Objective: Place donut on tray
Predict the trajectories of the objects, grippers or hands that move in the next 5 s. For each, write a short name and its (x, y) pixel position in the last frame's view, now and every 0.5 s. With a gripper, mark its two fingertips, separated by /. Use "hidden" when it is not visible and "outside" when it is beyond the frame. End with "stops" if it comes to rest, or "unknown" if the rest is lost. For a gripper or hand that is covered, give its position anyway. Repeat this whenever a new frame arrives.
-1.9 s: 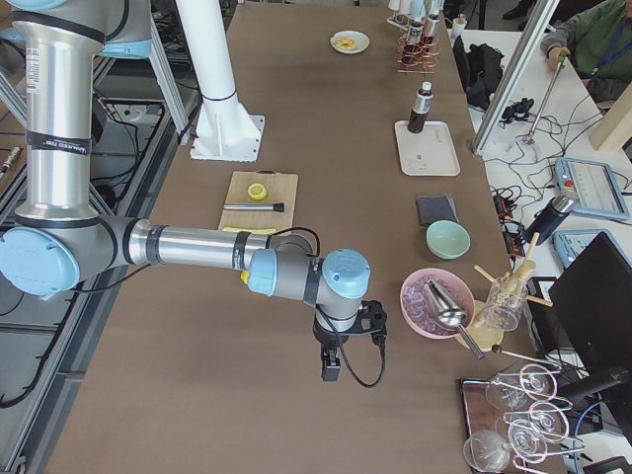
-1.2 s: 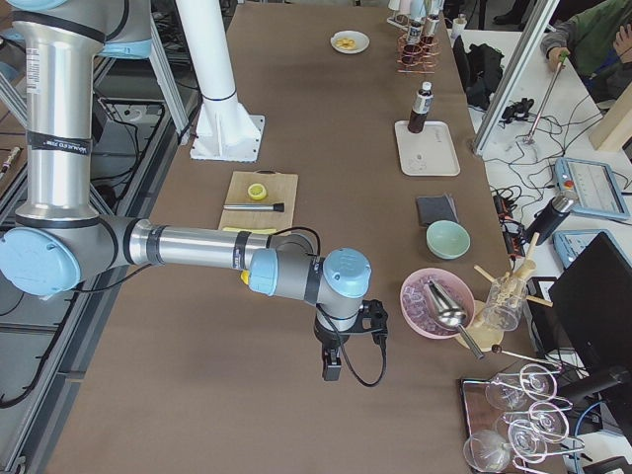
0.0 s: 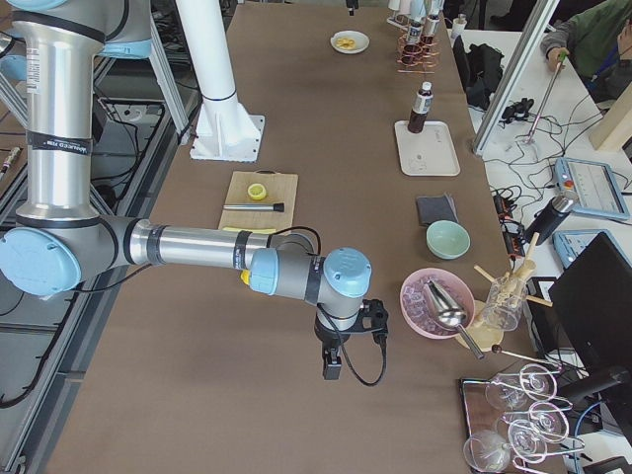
white plate: (350, 41) (350, 41) (350, 41) (350, 41) (350, 41) (350, 42) (350, 42) (350, 42) (354, 50) (360, 58) (355, 77)
yellow glazed donut: (345, 43) (345, 43) (345, 43) (345, 43) (345, 43) (345, 44) (345, 44) (345, 44) (350, 52) (356, 61) (352, 79)
robot's left gripper: (359, 5)/(354, 11) (355, 16)/(351, 22) (352, 20)/(349, 25) (351, 23)/(347, 28) (354, 24)/(352, 29) (359, 22)/(357, 29) (355, 29)/(354, 34) (355, 33)/(354, 34) (362, 32)/(362, 33) (368, 40)/(368, 40) (358, 61)/(358, 62)
robot's right gripper: (325, 336)/(328, 373) (328, 331)/(331, 367) (327, 328)/(331, 365) (327, 328)/(330, 365) (327, 328)/(331, 364) (328, 328)/(331, 364) (328, 328)/(331, 364) (328, 327)/(332, 363) (329, 327)/(333, 362) (332, 315)/(335, 351) (342, 292)/(352, 325)

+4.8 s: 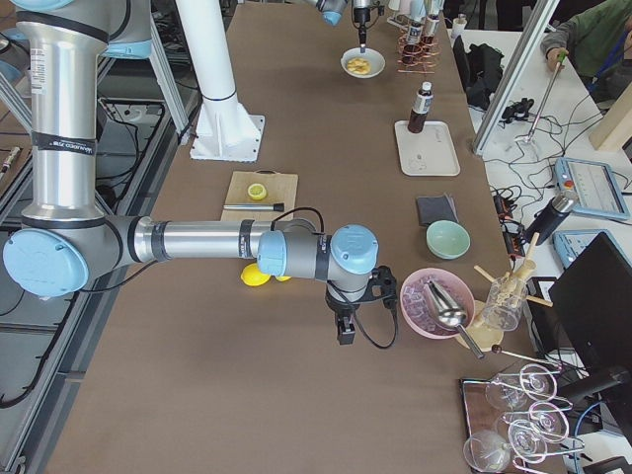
white plate: (362, 62) (347, 93) (331, 123) hidden hidden hidden hidden (329, 154) stops
yellow glazed donut: (358, 65) (344, 95) (329, 125) hidden hidden hidden hidden (329, 159) stops
robot's left gripper: (364, 50)/(364, 50) (349, 78)/(349, 78) (332, 111)/(332, 111) (317, 126)/(317, 126) (316, 137)/(316, 138) (322, 141)/(322, 141) (323, 140)/(323, 140) (324, 139)/(324, 139) (325, 138)/(325, 138) (325, 134)/(325, 135) (325, 120)/(325, 123)
robot's right gripper: (336, 302)/(342, 337) (346, 285)/(358, 317) (347, 257)/(358, 286) (344, 221)/(349, 248) (337, 173)/(336, 197) (328, 165)/(327, 186) (321, 171)/(319, 185) (318, 173)/(317, 183) (317, 176)/(317, 177) stops

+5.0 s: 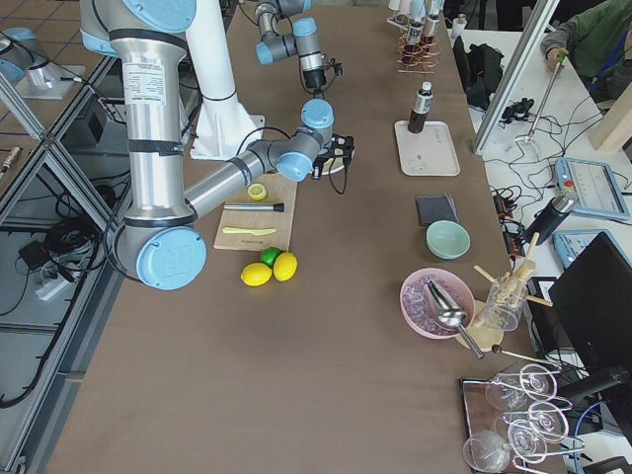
white plate: (327, 152) (355, 156) (383, 160) (414, 151) (427, 145) (432, 142) (430, 146) stops
yellow glazed donut: (327, 156) (354, 159) (380, 161) (410, 153) (423, 146) (428, 142) (426, 146) stops
robot's left gripper: (325, 118)/(325, 121) (334, 88)/(334, 93) (342, 74)/(341, 79) (345, 68)/(343, 73) (355, 48)/(351, 53) (368, 24)/(363, 29) (372, 3)/(366, 9) outside outside outside outside
robot's right gripper: (319, 173)/(319, 174) (329, 176)/(329, 177) (362, 176)/(362, 176) (394, 162)/(394, 162) (406, 149)/(405, 150) (410, 146)/(409, 147) (416, 141)/(404, 150) (416, 173)/(400, 191) (397, 235)/(389, 259) (374, 297)/(373, 328) (352, 321)/(349, 355)

